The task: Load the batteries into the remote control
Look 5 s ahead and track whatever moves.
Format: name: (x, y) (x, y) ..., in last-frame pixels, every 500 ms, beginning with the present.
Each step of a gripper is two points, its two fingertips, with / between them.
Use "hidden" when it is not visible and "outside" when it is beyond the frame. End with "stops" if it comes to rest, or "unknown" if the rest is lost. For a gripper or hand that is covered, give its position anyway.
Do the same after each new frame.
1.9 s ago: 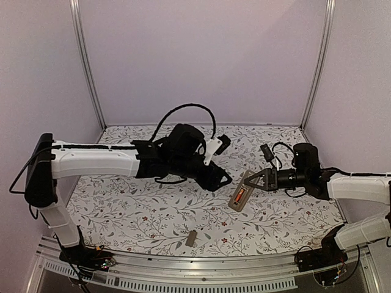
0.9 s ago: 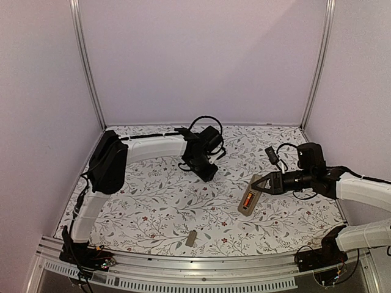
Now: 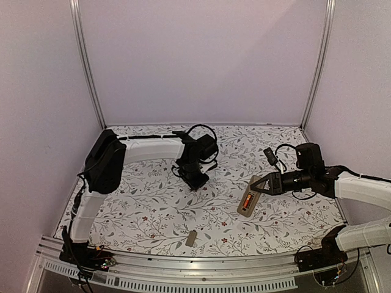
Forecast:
grey and white remote control: (250, 196) (250, 196) (250, 197) (248, 195) (239, 184) (238, 179) (238, 176) stops
purple battery: (194, 189) (179, 200) (173, 204) (173, 200) hidden hidden hidden hidden hidden hidden (238, 175)
orange battery: (247, 201) (246, 201) (246, 202) (245, 200) (236, 188) (234, 184) hidden hidden hidden hidden hidden
robot's left gripper: (195, 187)/(196, 188) (175, 202)/(176, 203) (173, 204)/(176, 206) (178, 193)/(179, 194) (229, 172)/(230, 173) (239, 175)/(240, 176) (239, 174)/(240, 175) (238, 176)/(239, 177) (238, 176)/(241, 180) (236, 175)/(243, 182) (231, 174)/(240, 182)
robot's right gripper: (252, 187)/(253, 187) (252, 187)/(253, 187) (252, 188)/(253, 188) (250, 185)/(251, 185) (242, 175)/(243, 175) (240, 168)/(241, 170) (240, 165)/(241, 167) stops

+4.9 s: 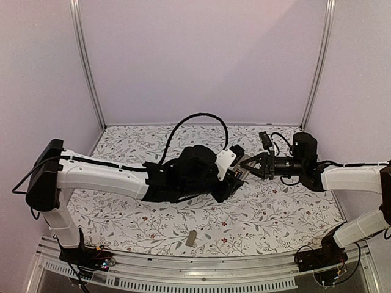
grey and white remote control: (239, 175) (238, 172) (237, 168) (236, 166) (234, 165) (233, 167) (233, 168) (233, 168) (234, 168) (234, 168) (236, 162)
purple battery: (239, 175) (237, 174) (235, 172) (234, 169) (231, 170) (230, 171) (230, 172) (230, 173) (230, 173) (230, 173) (233, 165)
robot's left gripper: (233, 174)/(241, 182) (217, 170)/(237, 188) (205, 179)/(226, 181) (215, 180)/(231, 172) (221, 178)/(235, 167) (223, 175)/(235, 164) (224, 175)/(234, 164) (224, 175)/(233, 165) (225, 176)/(233, 166) (225, 176)/(232, 168) (222, 173)/(229, 166)
robot's right gripper: (241, 165)/(242, 167) (241, 164)/(241, 166) (240, 159)/(241, 160) (239, 156)/(240, 158) (236, 156)/(237, 158) (236, 157)/(237, 158) (236, 159)/(237, 160) (236, 159)/(237, 160) (236, 159)/(237, 160) (236, 159)/(237, 160) (239, 152)/(240, 153)

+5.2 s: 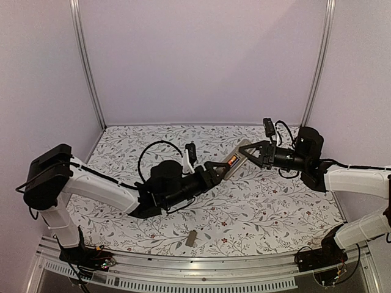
grey and white remote control: (236, 159) (236, 167) (238, 177) (239, 182) (239, 184) (239, 184) stops
purple battery: (234, 162) (233, 171) (235, 182) (236, 186) (236, 189) (236, 189) (236, 191) stops
orange battery: (232, 161) (232, 170) (233, 180) (234, 185) (234, 187) (234, 188) (234, 189) stops
grey battery cover: (191, 238) (191, 238) (191, 238) (191, 238) (191, 238) hidden (176, 216) (173, 212) (172, 209) (183, 210) hidden
robot's left gripper: (219, 172)/(228, 165) (203, 159)/(226, 162) (191, 210)/(207, 219) (186, 227)/(200, 235) (184, 231)/(196, 238) (186, 234)/(193, 238) (173, 211)/(179, 213) (155, 201)/(170, 202) (149, 208)/(159, 210) (167, 210)/(178, 212) (178, 205)/(197, 211)
robot's right gripper: (240, 150)/(240, 152) (241, 158)/(241, 160) (242, 173)/(243, 174) (242, 174)/(243, 176) (242, 175)/(243, 177) (242, 176)/(243, 177) stops

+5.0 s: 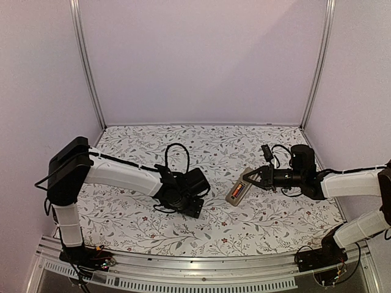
grey and white remote control: (241, 186) (242, 186) (243, 186) (243, 186) (243, 186) (242, 187) (238, 185) (235, 183) (232, 184) stops
grey battery cover: hidden (191, 206) (191, 205) (191, 206) (191, 207) (192, 208) (206, 196) (222, 185) (228, 184) stops
robot's left gripper: (178, 205)/(197, 211) (178, 195)/(194, 211) (187, 191)/(189, 208) (189, 195)/(189, 210) (189, 201)/(189, 210) (188, 207)/(188, 213) (198, 200)/(200, 205) (216, 188)/(221, 192) (224, 187)/(228, 191) stops
robot's right gripper: (244, 177)/(246, 179) (245, 177)/(246, 178) (246, 176)/(247, 177) (246, 177)/(247, 178) (246, 177)/(247, 178) (245, 177)/(246, 179) (244, 174)/(245, 176) (238, 175)/(240, 177) (236, 175)/(237, 177) stops

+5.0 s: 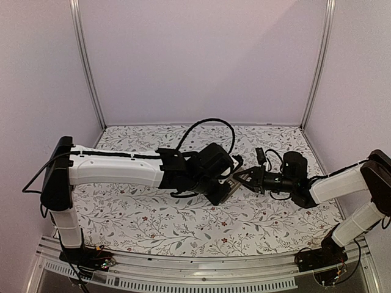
robot's left gripper: (223, 188)/(227, 192) (223, 187)/(227, 191) (222, 186)/(228, 191) (220, 185)/(228, 193) (218, 185)/(230, 197) (206, 175)/(225, 194) (204, 178)/(222, 192) (207, 179)/(224, 192) (209, 179)/(224, 191) (212, 181)/(225, 194) (205, 177)/(224, 195)

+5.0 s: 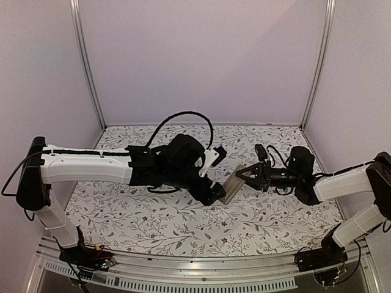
grey and white remote control: (233, 184) (237, 180) (237, 176) (231, 168) (231, 156) (233, 156) (233, 160) (228, 169) (225, 200) (221, 209) (219, 210)
grey battery cover: (230, 189) (233, 185) (234, 181) (228, 173) (227, 161) (229, 162) (229, 166) (225, 174) hidden hidden hidden
robot's left gripper: (206, 178)/(225, 195) (215, 179)/(234, 197) (227, 184)/(240, 194) (223, 182)/(232, 188) (233, 168)/(238, 177) (240, 172)/(241, 181) (239, 175)/(241, 185) (174, 153)/(188, 164) (145, 158)/(164, 160) (143, 163)/(163, 165) (139, 163)/(159, 163)
robot's right gripper: (237, 174)/(237, 176) (238, 172)/(239, 174) (237, 167)/(238, 169) (234, 161)/(240, 167) (261, 144)/(256, 139) (242, 152)/(233, 144) (232, 152)/(228, 147) (220, 161)/(225, 158) (212, 196)/(220, 188) (209, 208)/(216, 199) (202, 214)/(215, 199)

